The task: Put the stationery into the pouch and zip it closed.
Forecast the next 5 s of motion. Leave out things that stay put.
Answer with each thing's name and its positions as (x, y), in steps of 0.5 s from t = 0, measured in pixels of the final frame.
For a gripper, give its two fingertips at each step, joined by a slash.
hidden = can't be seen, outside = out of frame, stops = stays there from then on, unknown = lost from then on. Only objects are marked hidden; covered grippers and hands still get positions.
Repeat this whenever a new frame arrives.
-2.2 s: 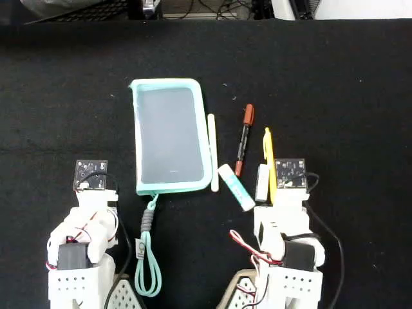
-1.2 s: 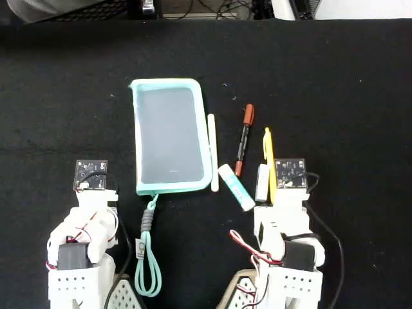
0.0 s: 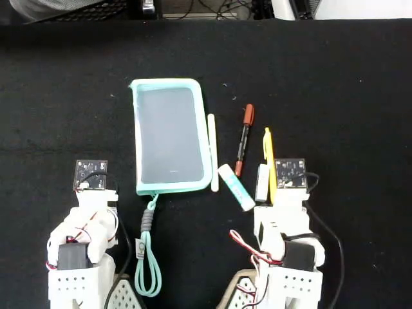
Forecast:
left gripper: (97, 193)/(103, 193) (97, 193)/(103, 193) (97, 193)/(103, 193) (97, 193)/(103, 193) (97, 193)/(103, 193) (97, 193)/(103, 193) (97, 193)/(103, 193) (96, 193)/(103, 193) (96, 193)/(103, 193) (97, 193)/(103, 193) (58, 200)/(64, 198)
right gripper: (277, 192)/(284, 192) (251, 195)/(258, 193) (211, 209)/(219, 204) (202, 198)/(215, 187) (188, 182)/(203, 167) (160, 204)/(176, 186) (143, 219)/(156, 199) (143, 223)/(160, 205) (142, 223)/(160, 207) (142, 218)/(159, 206) (143, 217)/(153, 211)

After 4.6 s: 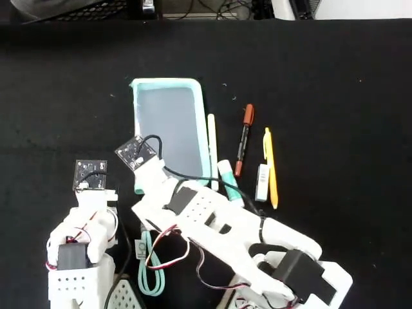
left gripper: (97, 193)/(103, 193) (49, 201)/(55, 199) (49, 201)/(55, 199) (49, 201)/(55, 199) (49, 201)/(55, 199) (49, 201)/(55, 199) (49, 201)/(55, 199) (49, 201)/(55, 199) (49, 201)/(55, 199) (49, 201)/(55, 199) (64, 186)/(70, 184)
right gripper: (142, 218)/(158, 206) (144, 217)/(152, 212) (158, 212)/(165, 207) (173, 207)/(178, 202) (161, 218)/(175, 207) (152, 226)/(170, 213) (164, 226)/(176, 217) (185, 228)/(192, 222) (183, 230)/(197, 219) (169, 222)/(183, 209) (167, 212)/(178, 201)

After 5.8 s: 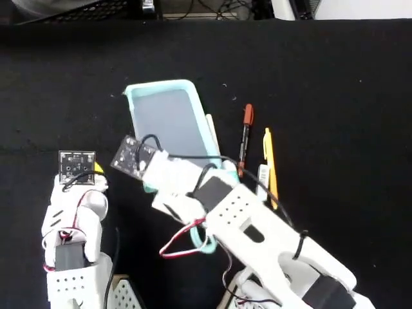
translucent mint zipper pouch: (173, 134) (173, 129) (173, 124) (175, 123) (173, 122) (170, 115) (174, 117) (184, 128) (168, 142) (160, 153) hidden
left gripper: (88, 160)/(94, 161) (98, 168)/(118, 167) (108, 173)/(140, 172) (123, 170)/(152, 171) (127, 171)/(155, 175) (123, 163)/(143, 165) (117, 158)/(129, 160) (107, 153)/(113, 153) (94, 153)/(105, 155) (97, 166)/(119, 172) (110, 184)/(135, 193)
right gripper: (164, 195)/(170, 189) (163, 187)/(169, 180) (162, 180)/(168, 174) (162, 180)/(168, 174) (162, 180)/(168, 174) (162, 181)/(168, 174) (162, 178)/(167, 171) (161, 172)/(165, 165) (154, 167)/(158, 160) (151, 175)/(154, 167) (160, 185)/(164, 177)

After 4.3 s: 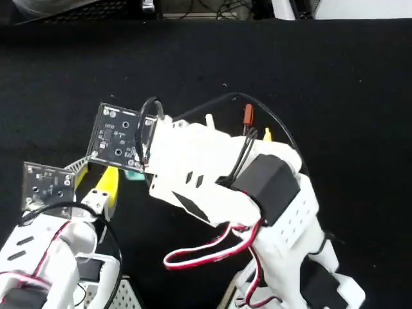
translucent mint zipper pouch: (160, 153) hidden (162, 176) (158, 177) (159, 176) (160, 175) (158, 173) (157, 171) (142, 172) (134, 172) (133, 173)
left gripper: (94, 154)/(115, 158) (101, 184)/(127, 192) (122, 185)/(147, 196) (125, 182)/(142, 189) (115, 181)/(139, 186) (109, 178)/(135, 184) (107, 173)/(124, 177) (105, 167)/(112, 169) (86, 153)/(91, 155) (80, 143)/(86, 146) (83, 146)/(89, 151)
right gripper: (143, 168)/(147, 160) (162, 185)/(165, 178) (158, 184)/(161, 176) (157, 183)/(161, 175) (164, 181)/(167, 173) (173, 179)/(177, 172) (181, 180)/(186, 172) (190, 180)/(195, 172) (189, 164)/(193, 157) (187, 153)/(191, 147) (185, 154)/(190, 148)

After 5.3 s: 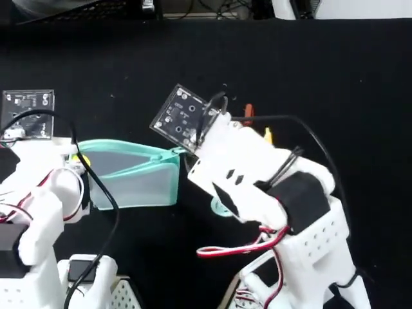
white pen: hidden hidden hidden (216, 152) (216, 152) (216, 152) (216, 152) (227, 146) (223, 140) (174, 176) (131, 163)
teal and white glue stick: hidden hidden hidden hidden (235, 184) (235, 184) (235, 184) (246, 182) hidden (246, 182) (246, 182)
right gripper: (183, 154)/(188, 148) (197, 159)/(205, 151) (210, 165)/(221, 153) (218, 154)/(234, 143) (213, 130)/(232, 122) (204, 123)/(220, 117) (203, 122)/(213, 118) (207, 114)/(217, 110) (204, 113)/(218, 103) (156, 169)/(168, 151) (111, 157)/(122, 139)

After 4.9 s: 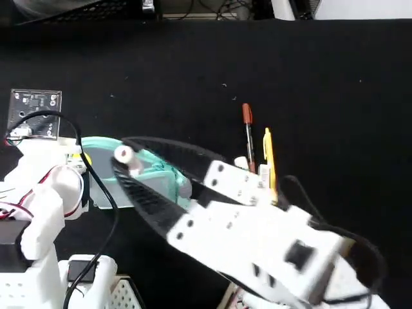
white pen: (131, 164) (131, 159) (133, 188) (134, 195) stops
teal and white glue stick: (246, 182) (246, 182) (246, 182) (246, 182) (246, 182) (247, 182) (247, 180) (248, 177) (209, 166) (160, 153) (137, 160)
yellow pen: (270, 167) (270, 167) (270, 167) hidden hidden hidden (273, 167) (279, 167) stops
right gripper: (112, 158)/(123, 140) (107, 151)/(116, 134) (119, 165)/(143, 123) (210, 126)/(226, 110) (232, 153)/(252, 145) (232, 164)/(256, 155) (233, 164)/(255, 156) (235, 162)/(252, 155) (194, 157)/(210, 142) (142, 151)/(158, 126) (118, 160)/(130, 137)

